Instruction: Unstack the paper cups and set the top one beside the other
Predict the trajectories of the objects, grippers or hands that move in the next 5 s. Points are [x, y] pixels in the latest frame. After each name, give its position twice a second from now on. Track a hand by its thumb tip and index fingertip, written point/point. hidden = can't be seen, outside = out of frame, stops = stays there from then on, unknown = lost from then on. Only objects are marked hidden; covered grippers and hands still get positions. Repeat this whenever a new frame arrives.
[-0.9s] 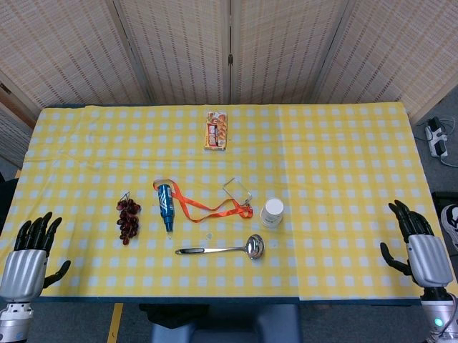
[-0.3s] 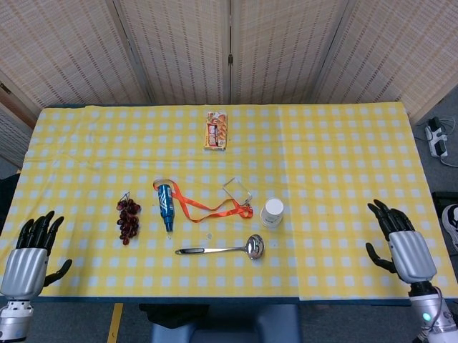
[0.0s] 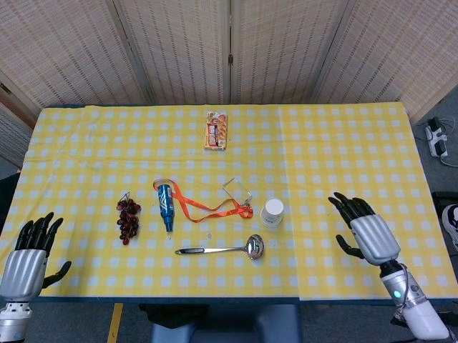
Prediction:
white paper cup: [272, 211] [272, 211] [272, 211] [272, 211] [272, 211] [271, 211] [276, 201] [295, 203] [303, 208] [300, 210] [297, 210]
right hand: [338, 235]/[328, 198] [291, 221]/[275, 188] [283, 222]/[266, 191] [280, 219]/[265, 195] [278, 217]/[266, 198] [277, 216]/[266, 199] [283, 207]/[273, 189] [302, 209]/[293, 190] [310, 212]/[302, 195] [308, 215]/[299, 194] [319, 211]/[312, 178]

